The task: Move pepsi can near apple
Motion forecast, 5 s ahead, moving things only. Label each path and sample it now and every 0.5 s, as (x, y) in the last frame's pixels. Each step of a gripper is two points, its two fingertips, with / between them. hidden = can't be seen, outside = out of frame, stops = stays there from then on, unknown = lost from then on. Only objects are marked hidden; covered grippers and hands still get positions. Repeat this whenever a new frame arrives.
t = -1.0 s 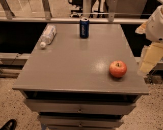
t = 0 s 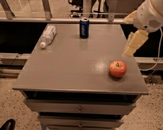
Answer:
blue pepsi can: (84, 28) (84, 28) (84, 28) (84, 28) (84, 28) (84, 28) (84, 28) (84, 28) (84, 28) (84, 28) (88, 27)
robot gripper with yellow fingers: (125, 56)/(125, 21) (110, 47)/(114, 16) (97, 42)/(104, 16) (95, 41)/(103, 15) (91, 38)/(101, 14) (87, 36)/(99, 15) (84, 35)/(95, 18) (80, 34)/(91, 19) (77, 33)/(86, 19) (79, 29)/(83, 20) (83, 27)/(86, 20)

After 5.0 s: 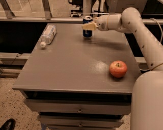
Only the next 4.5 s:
blue pepsi can: (88, 27) (98, 27) (109, 28) (119, 35) (125, 45) (126, 47) (125, 49) (124, 50) stops
robot gripper with yellow fingers: (83, 27)/(86, 20) (94, 27)/(96, 19) (105, 29)/(107, 21) (114, 36)/(117, 27) (120, 45)/(124, 36) (123, 49)/(125, 38) (123, 52)/(125, 38) (125, 56)/(124, 38) (128, 60)/(121, 37) (133, 58)/(127, 34)

